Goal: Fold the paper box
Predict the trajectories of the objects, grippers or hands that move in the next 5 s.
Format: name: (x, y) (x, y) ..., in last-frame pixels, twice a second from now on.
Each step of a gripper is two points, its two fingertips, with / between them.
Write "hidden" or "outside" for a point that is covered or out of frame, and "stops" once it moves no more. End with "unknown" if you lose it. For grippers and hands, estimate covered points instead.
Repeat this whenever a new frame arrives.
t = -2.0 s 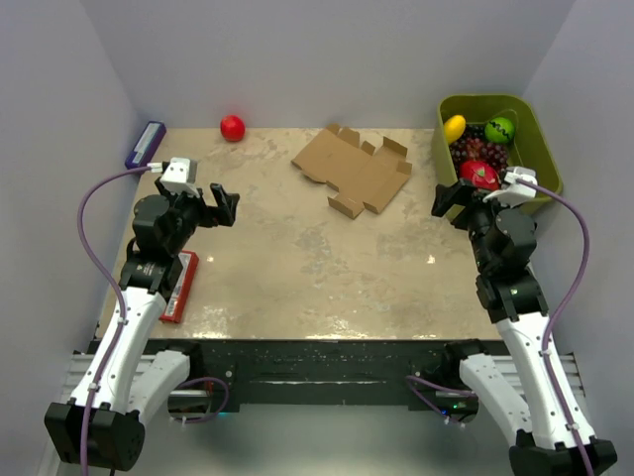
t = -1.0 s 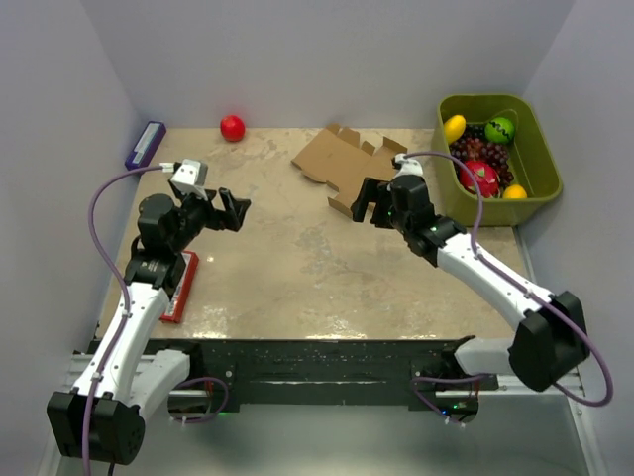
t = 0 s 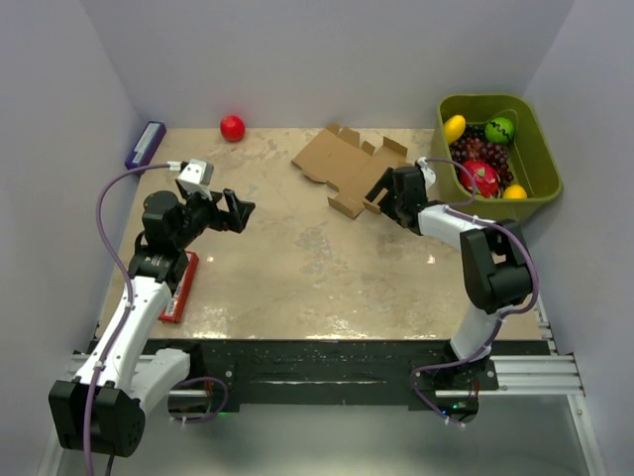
brown cardboard box blank: (352, 170) (352, 170) (341, 168) (327, 165) (331, 161) (346, 173) (309, 221) (312, 228) (318, 219) (324, 217) (327, 217)
robot's left gripper: (222, 194)/(253, 204) (224, 195)/(255, 205) (225, 196)/(255, 205) (230, 195)/(259, 206) (239, 191)/(265, 208) (248, 131)/(275, 165) (250, 157)/(277, 187) (257, 162)/(273, 180) (271, 174)/(271, 174) (269, 184)/(269, 184) (271, 189)/(271, 189)
robot's right gripper: (370, 194)/(392, 212) (373, 190)/(391, 208) (374, 197)/(378, 202) (366, 186)/(366, 186) (372, 174)/(372, 174) (380, 182)/(380, 182) (356, 216)/(356, 216) (351, 223)/(351, 222) (352, 218)/(365, 208) (372, 190)/(405, 188) (331, 203)/(355, 205)

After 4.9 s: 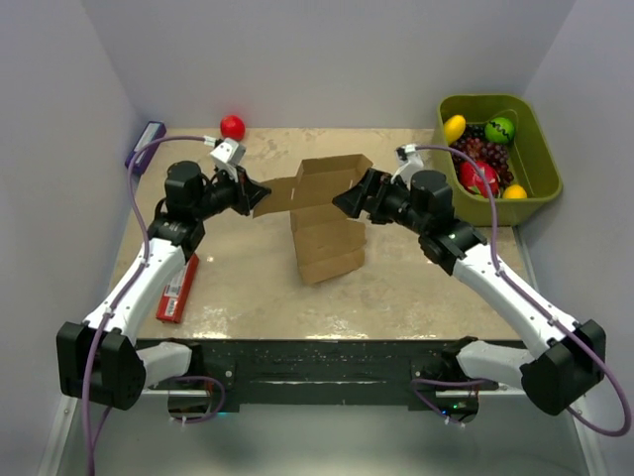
brown cardboard box blank: (327, 216) (331, 220) (331, 250) (330, 265) (331, 274) (325, 276) (325, 280) (328, 283) stops
robot's left gripper: (270, 189)/(270, 189) (274, 192)/(274, 192) (279, 212)/(279, 212) (285, 220)/(285, 220) (286, 224)/(286, 224) (287, 222)/(287, 222) (273, 204)/(287, 221) (275, 208)/(296, 230) (286, 245)/(301, 256) (302, 270)/(310, 278) (307, 267)/(316, 274)
robot's right gripper: (334, 199)/(359, 203) (297, 232)/(317, 228) (336, 232)/(367, 230) (340, 224)/(368, 206) (338, 231)/(356, 209) (339, 233)/(339, 233) (341, 238)/(341, 238) stops

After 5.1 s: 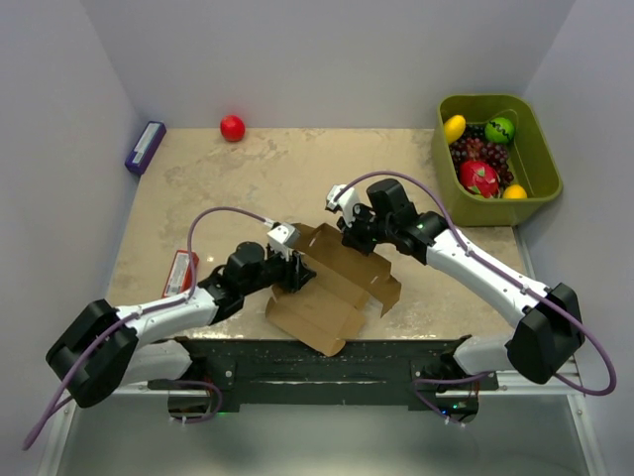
brown cardboard box blank: (330, 286) (331, 286) (331, 287) (332, 290) (333, 297) (332, 300) (332, 300) (329, 295) (323, 285) (323, 285) (326, 290)
robot's left gripper: (306, 265)/(315, 272) (305, 260)/(313, 265) (298, 254)/(307, 260) (295, 262)/(303, 266) (298, 260)/(310, 268) (295, 241)/(311, 252) (305, 241)/(311, 246) (303, 244)/(303, 244) (289, 234)/(289, 234) (289, 236)/(289, 236) (296, 240)/(296, 240)
robot's right gripper: (344, 241)/(344, 241) (343, 243)/(344, 242) (343, 244)/(343, 243) (342, 247)/(342, 247) (340, 253)/(340, 253) (339, 255)/(339, 254) (338, 255)/(339, 254) (331, 255)/(351, 225) (335, 215)/(366, 199) (326, 220)/(347, 232) (330, 215)/(347, 238)

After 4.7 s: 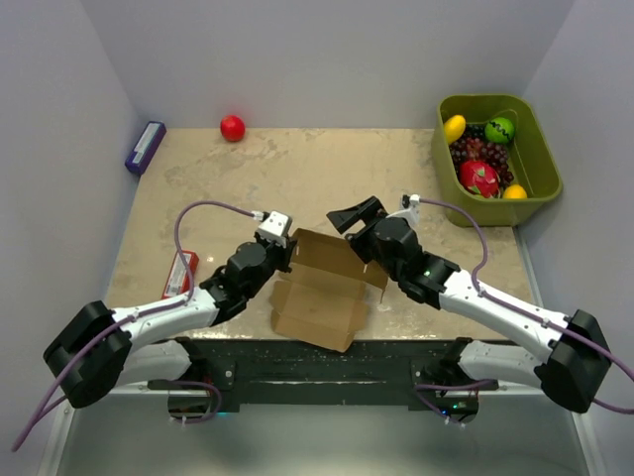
brown cardboard box blank: (326, 288) (326, 292) (324, 293) (322, 293) (329, 298) (339, 300) (347, 299) (353, 292) (356, 288) (358, 289) (360, 290)
robot's left gripper: (295, 238)/(295, 238) (298, 241)/(298, 241) (297, 242)/(297, 242) (297, 241)/(297, 241) (305, 251)/(305, 251) (308, 257)/(308, 257) (311, 256)/(311, 256) (297, 249)/(322, 268) (298, 259)/(324, 281) (315, 285)/(334, 299) (305, 272)/(323, 280)
robot's right gripper: (330, 214)/(346, 234) (331, 214)/(346, 238) (334, 217)/(348, 241) (326, 223)/(340, 246) (328, 229)/(339, 254) (341, 236)/(347, 255) (344, 244)/(347, 253) (341, 251)/(341, 251) (344, 253)/(344, 253) (347, 256)/(347, 257) (351, 253)/(351, 253)

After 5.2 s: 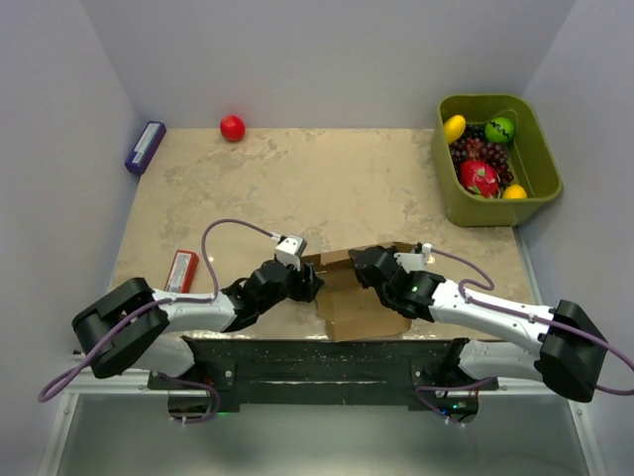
brown cardboard box blank: (362, 291) (361, 291) (360, 291) (358, 293) (360, 295) (362, 300) (363, 299) (364, 298) (364, 302) (368, 304) (370, 302)
robot's left gripper: (306, 273)/(322, 279) (309, 278)/(322, 282) (314, 278)/(318, 280) (321, 275)/(325, 276) (321, 272)/(327, 274) (314, 265)/(331, 274) (310, 266)/(331, 277) (317, 263)/(336, 268) (320, 263)/(336, 266) (300, 243)/(321, 248) (280, 259)/(303, 260)
robot's right gripper: (351, 253)/(351, 253) (348, 254)/(348, 254) (348, 253)/(348, 254) (345, 254)/(345, 254) (347, 255)/(347, 255) (350, 259)/(350, 259) (353, 258)/(353, 258) (353, 259)/(354, 259) (353, 261)/(353, 261) (360, 264)/(360, 264) (364, 262)/(364, 262)

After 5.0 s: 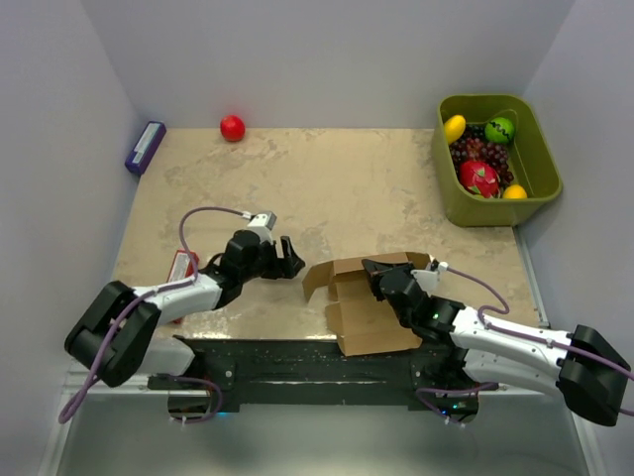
brown cardboard box blank: (371, 301) (374, 303) (375, 303) (375, 303) (376, 303) (380, 303) (383, 304) (388, 304) (390, 301) (387, 301) (382, 302)
robot's left gripper: (280, 260)/(303, 262) (297, 272)/(316, 279) (305, 286)/(322, 298) (315, 282)/(328, 292) (326, 285)/(334, 295) (336, 287)/(344, 297) (339, 290)/(346, 299) (347, 290)/(354, 298) (349, 287)/(354, 292) (346, 284)/(351, 287) (342, 280)/(345, 282)

